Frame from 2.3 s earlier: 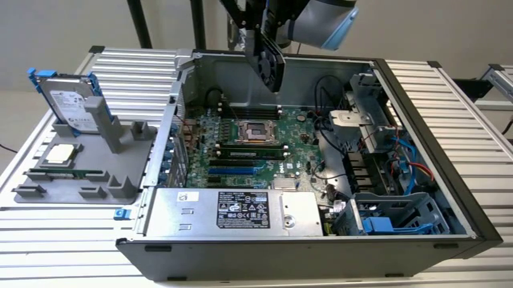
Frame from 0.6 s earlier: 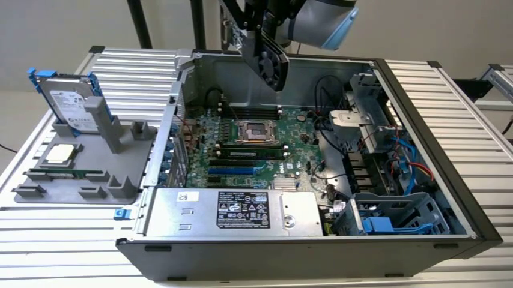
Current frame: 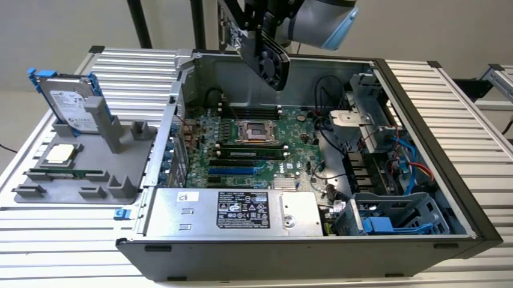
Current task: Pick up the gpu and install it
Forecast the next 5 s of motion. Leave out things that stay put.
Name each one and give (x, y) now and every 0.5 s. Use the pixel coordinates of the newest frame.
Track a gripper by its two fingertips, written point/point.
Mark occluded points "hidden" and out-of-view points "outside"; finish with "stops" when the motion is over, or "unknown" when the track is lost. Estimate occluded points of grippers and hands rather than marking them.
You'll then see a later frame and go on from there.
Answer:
graphics card: (259, 50) (258, 49) (257, 49) (256, 49) (255, 48) (254, 48) (252, 48) (251, 48) stops

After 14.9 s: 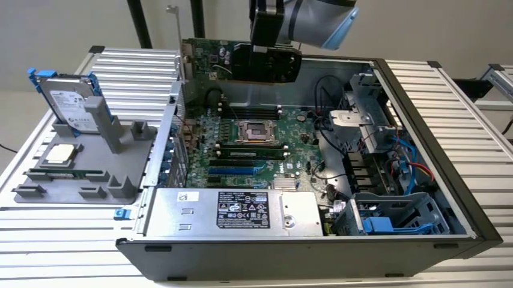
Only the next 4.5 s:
graphics card: (240, 60) (240, 60) (240, 61) (240, 62) (240, 63) (240, 64) (240, 66) (240, 68) stops
gripper: (258, 66)/(258, 58) (258, 67)/(258, 59) (258, 67)/(258, 59) (258, 68)/(258, 60) (258, 69)/(258, 61) (258, 71)/(258, 63) (258, 72)/(258, 64) (258, 74)/(258, 66) stops

